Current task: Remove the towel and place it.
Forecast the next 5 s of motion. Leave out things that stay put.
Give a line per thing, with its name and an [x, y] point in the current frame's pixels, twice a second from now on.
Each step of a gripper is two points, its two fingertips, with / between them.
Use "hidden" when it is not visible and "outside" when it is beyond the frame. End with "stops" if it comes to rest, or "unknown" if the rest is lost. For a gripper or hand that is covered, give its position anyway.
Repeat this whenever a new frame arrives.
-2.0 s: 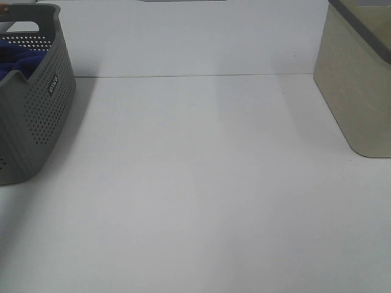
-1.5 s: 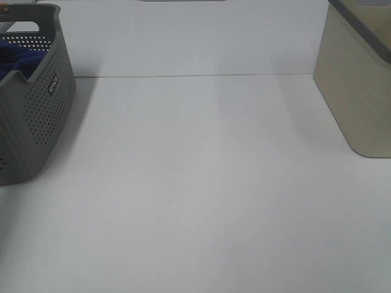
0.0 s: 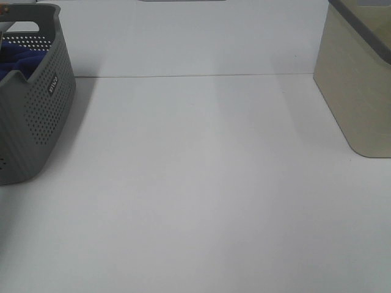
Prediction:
blue towel: [19, 60] [19, 60] [19, 60] [18, 59] [17, 57] [17, 49] [23, 41] [47, 41] [68, 43] [79, 44] [86, 47]
right gripper: outside outside outside outside outside outside outside [303, 108]/[328, 88] [227, 60]/[238, 48] [164, 46]/[175, 35] [131, 45]/[144, 30]

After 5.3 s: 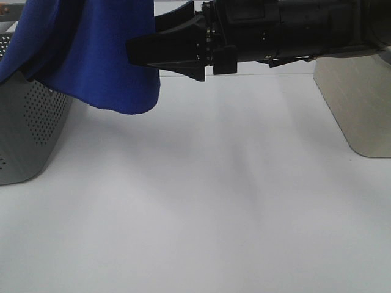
blue towel: [88, 49] [90, 49] [93, 49] [96, 47] [92, 41] [86, 34] [136, 46] [215, 67] [206, 58] [197, 50] [192, 45]
right gripper: [127, 52]/[142, 32] [135, 77]/[153, 55] [140, 80]/[151, 70] [150, 71]/[156, 67] outside outside outside outside outside outside outside

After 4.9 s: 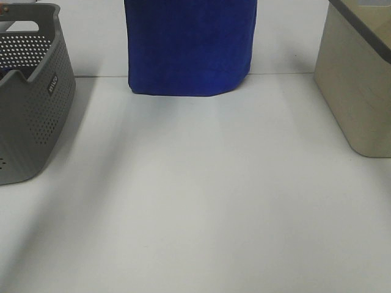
blue towel: [190, 45] [198, 45] [206, 45] [210, 48] [211, 54] [199, 64] [194, 83] [199, 130] [206, 191] [213, 207] [214, 208]
left gripper: outside outside outside outside outside outside outside [32, 124]/[38, 118] [43, 242]/[50, 236] outside outside
right gripper: outside outside outside outside outside outside outside [353, 107]/[360, 113] [368, 203]/[374, 210] outside outside

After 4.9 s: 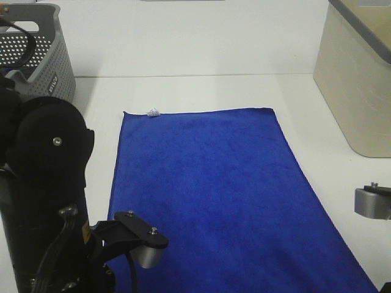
left gripper: outside outside outside outside outside outside [95, 185]/[132, 213] [78, 113]/[117, 118] [87, 109]/[121, 108] [106, 117]/[136, 116] [107, 119]/[136, 119]
right gripper: outside outside outside outside outside [321, 284]/[353, 281] [304, 202]/[349, 195] [276, 122]/[323, 115] [262, 82]/[301, 84] [246, 100]/[279, 101] [250, 106]/[282, 107]

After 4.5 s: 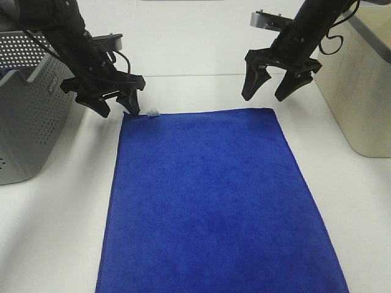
blue towel: [213, 208] [213, 208] [213, 208] [213, 208] [213, 208] [213, 208] [213, 208] [213, 207] [213, 190] [213, 180] [213, 178]
left gripper: [106, 117]/[136, 115] [107, 119]/[136, 118] [108, 121]/[136, 122] [109, 123]/[136, 125] [111, 123]/[139, 125] [119, 124]/[143, 124] [137, 123]/[150, 125] [146, 120]/[151, 121] [159, 71]/[164, 70] [164, 54]/[168, 52] [165, 59]/[168, 57]
right gripper: [246, 100]/[279, 100] [250, 105]/[282, 107] [254, 111]/[285, 113] [257, 116]/[287, 120] [249, 113]/[279, 119] [243, 111]/[270, 119] [240, 118]/[257, 119] [250, 117]/[255, 116] [254, 74]/[257, 73] [245, 46]/[248, 47] [237, 42]/[240, 44]

